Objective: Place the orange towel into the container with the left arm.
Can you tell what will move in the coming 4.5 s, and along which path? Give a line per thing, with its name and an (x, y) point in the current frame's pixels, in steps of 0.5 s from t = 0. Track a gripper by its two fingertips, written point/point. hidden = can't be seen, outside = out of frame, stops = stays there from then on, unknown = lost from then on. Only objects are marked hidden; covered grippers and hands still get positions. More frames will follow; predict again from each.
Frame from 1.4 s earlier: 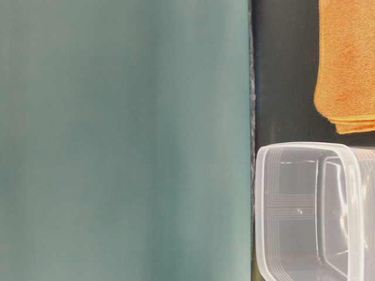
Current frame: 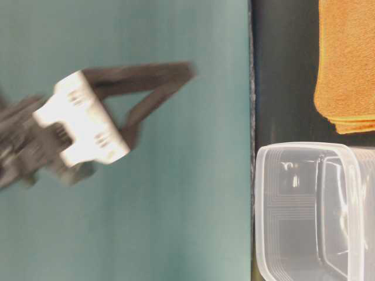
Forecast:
orange towel: (348, 64) (348, 64) (347, 62) (323, 70) (245, 156) (222, 214) (274, 217) (329, 225) stops
black robot gripper: (195, 73)/(190, 66) (345, 27)/(340, 22) (366, 38)/(365, 33) (314, 51)/(309, 47) (231, 161)/(225, 158) (202, 234)/(195, 229) (224, 240)/(208, 225) (193, 238)/(178, 217) outside outside

